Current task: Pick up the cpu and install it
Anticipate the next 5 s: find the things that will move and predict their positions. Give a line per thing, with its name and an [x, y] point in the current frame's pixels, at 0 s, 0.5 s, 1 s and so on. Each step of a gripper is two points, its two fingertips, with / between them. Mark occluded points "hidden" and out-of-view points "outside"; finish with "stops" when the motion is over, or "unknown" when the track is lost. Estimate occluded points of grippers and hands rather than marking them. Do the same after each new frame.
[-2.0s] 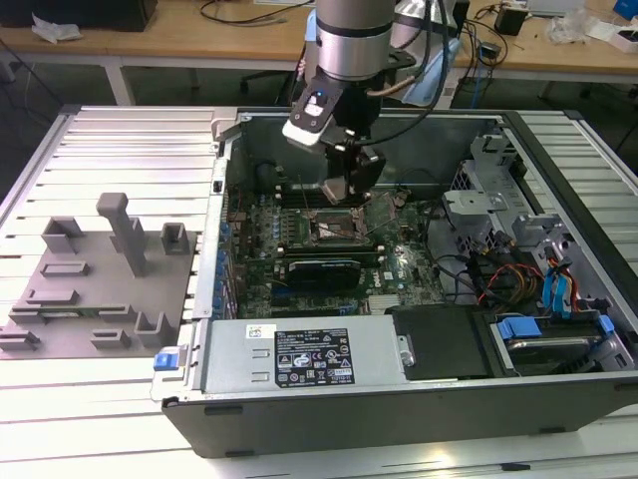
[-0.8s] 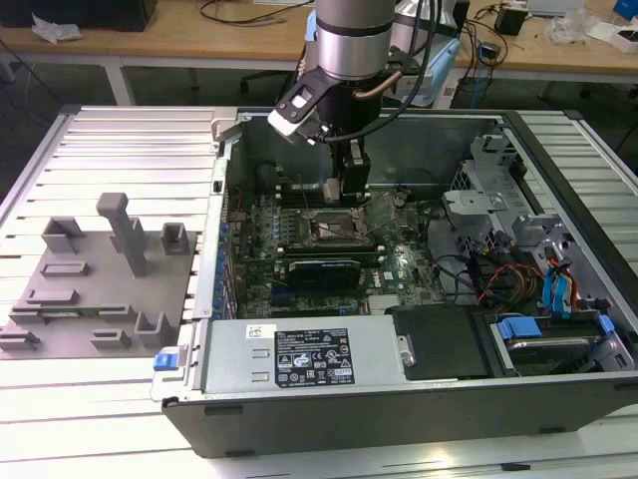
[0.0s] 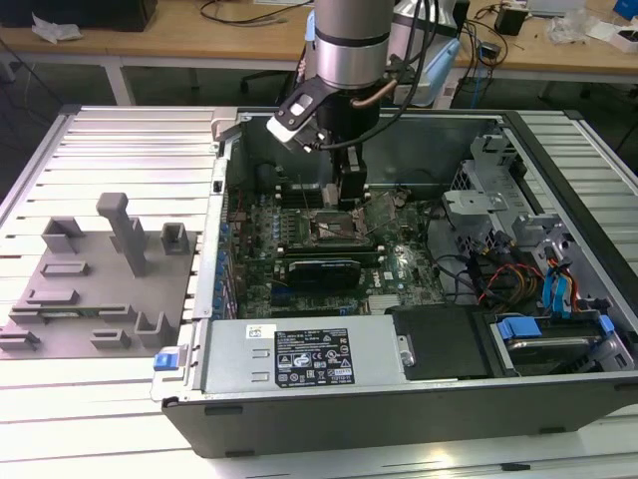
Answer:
silver square CPU: [340, 196] [339, 198] [339, 202] [339, 208] [338, 212] [338, 215] [337, 218] [336, 218] stops
gripper: [345, 209]/[340, 187] [345, 211]/[340, 190] [344, 216]/[339, 194] [343, 222]/[339, 200] [343, 226]/[338, 205] [342, 230]/[338, 208] [341, 232]/[337, 210] [340, 230]/[336, 209] [339, 233]/[335, 212] stops

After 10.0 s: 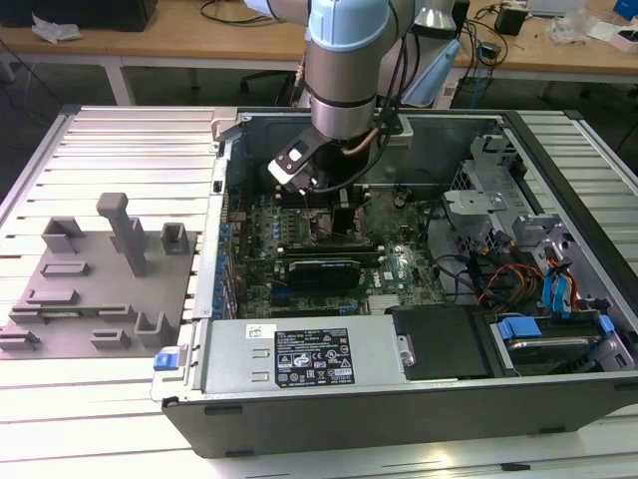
gripper: [339, 238]/[335, 214] [340, 230]/[336, 205] [340, 229]/[336, 205] [339, 226]/[337, 210] [338, 221]/[338, 216] [338, 219]/[338, 218] [338, 220]/[338, 220] [338, 224]/[338, 224] stops

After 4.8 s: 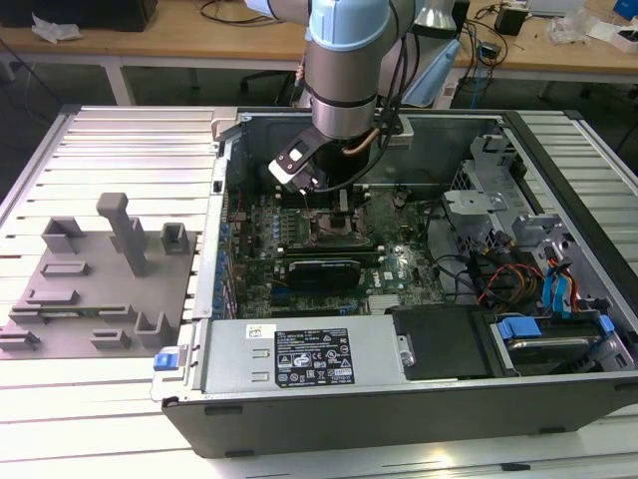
gripper: [338, 226]/[338, 225] [338, 226]/[337, 226] [338, 226]/[338, 226] [338, 219]/[338, 219] [340, 205]/[340, 205] [341, 196]/[341, 196] [341, 196]/[341, 196] [341, 196]/[341, 196] [341, 196]/[341, 195] [342, 192]/[342, 192] [343, 187]/[342, 187]

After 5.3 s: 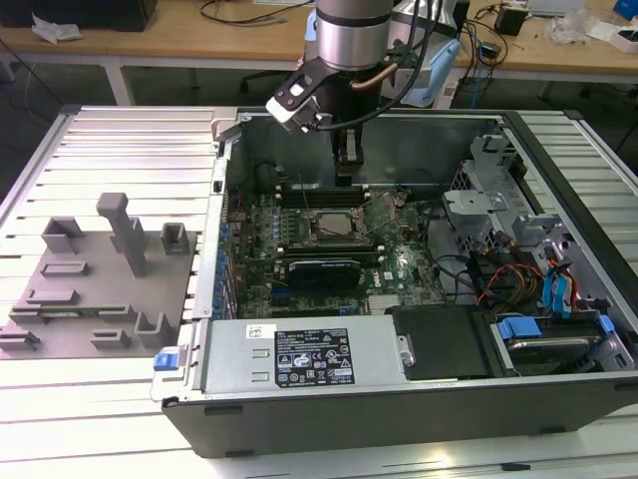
gripper: [343, 186]/[343, 185] [343, 185]/[343, 185] [344, 185]/[344, 185] [346, 185]/[346, 185] [351, 185]/[351, 185] [356, 185]/[356, 185] [363, 185]/[363, 185] [373, 185]/[373, 184] [383, 185]/[383, 184] [392, 184]/[392, 184] [406, 184]/[406, 184]

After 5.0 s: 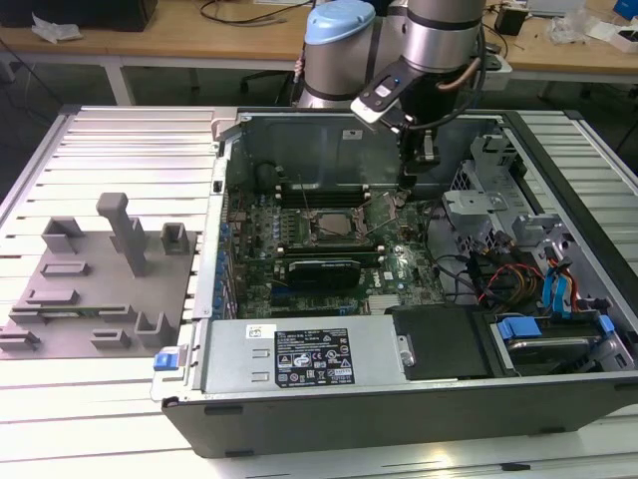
gripper: [406, 184]/[406, 184] [408, 184]/[408, 184] [406, 190]/[406, 190] [408, 192]/[408, 191] [408, 198]/[408, 197] [408, 203]/[408, 203] [406, 208]/[406, 208] [405, 209]/[405, 208] [401, 209]/[401, 208] [394, 209]/[393, 208] [386, 209]/[386, 209]

